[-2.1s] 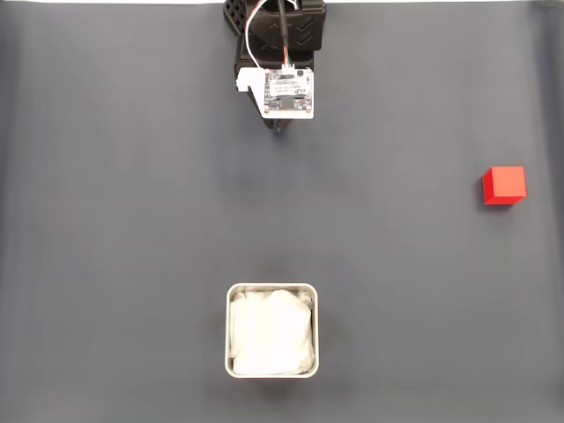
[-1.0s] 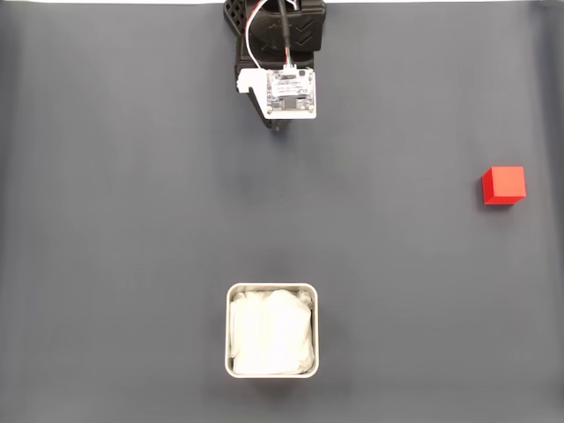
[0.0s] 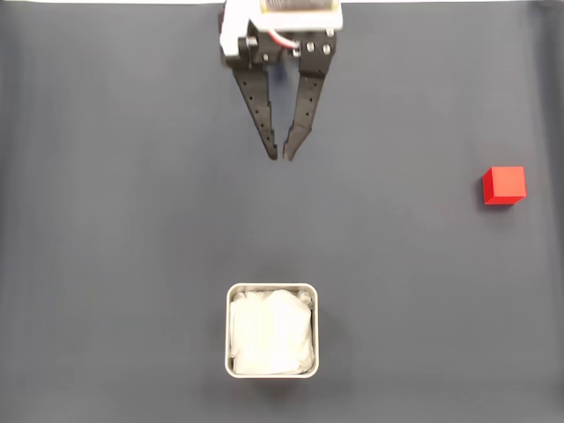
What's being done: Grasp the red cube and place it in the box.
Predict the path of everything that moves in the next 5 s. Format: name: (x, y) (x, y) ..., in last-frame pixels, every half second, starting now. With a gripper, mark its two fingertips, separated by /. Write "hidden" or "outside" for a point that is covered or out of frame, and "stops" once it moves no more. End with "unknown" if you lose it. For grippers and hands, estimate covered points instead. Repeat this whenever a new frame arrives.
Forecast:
black robot gripper: (274, 159)/(287, 160) (325, 168)/(338, 167) (399, 151)/(411, 147) (444, 134)/(456, 129) (488, 127)/(504, 111) (501, 129)/(538, 80) (499, 150)/(535, 98) (497, 171)/(532, 115) (494, 192)/(529, 132) (501, 205)/(533, 145) (509, 208)/(540, 152)

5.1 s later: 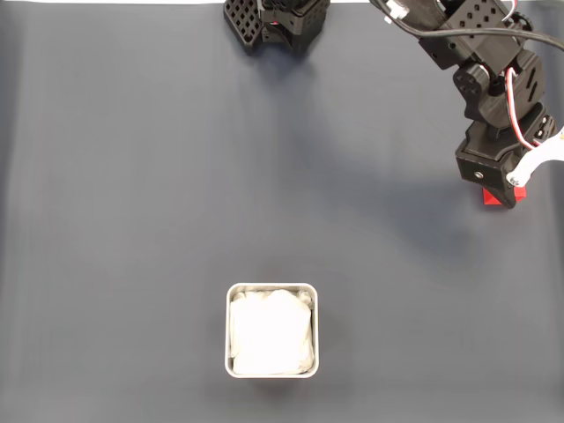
black robot gripper: (511, 208)/(541, 152) (507, 206)/(538, 152) (505, 206)/(536, 153) (506, 208)/(536, 156) (507, 210)/(537, 158) (508, 207)/(538, 156) (503, 204)/(534, 154) (494, 200)/(527, 151) (486, 196)/(520, 149) (486, 196)/(515, 157) (487, 197)/(510, 165)

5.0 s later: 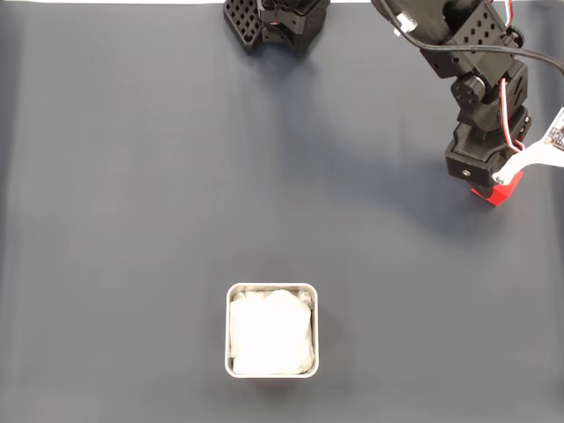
red cube: (497, 182) (500, 183) (501, 192) (492, 216) (463, 251) (413, 287) (356, 310) (320, 320) (294, 327) (279, 334) (279, 338)
black robot gripper: (487, 197)/(510, 165) (489, 197)/(511, 168) (489, 207)/(513, 177) (475, 230)/(508, 201) (442, 265)/(483, 240) (390, 297)/(437, 281) (332, 315)/(382, 310) (295, 323)/(347, 324) (270, 329)/(321, 334) (255, 334)/(305, 341) (255, 338)/(304, 345)

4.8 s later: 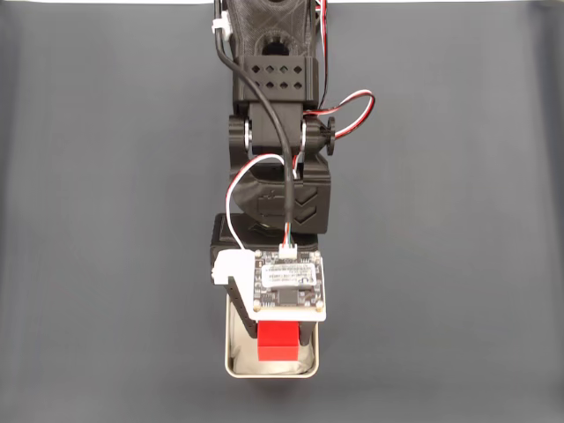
red cube: (279, 338) (279, 339) (273, 338) (267, 340) stops
black robot gripper: (255, 338)/(304, 345) (255, 339)/(305, 346) (250, 338)/(300, 344) (249, 335)/(369, 312) (248, 335)/(385, 306) (248, 334)/(386, 306) (255, 282)/(354, 263) (264, 216)/(313, 209) (270, 152)/(279, 153) (270, 127)/(277, 131) (271, 127)/(278, 131)

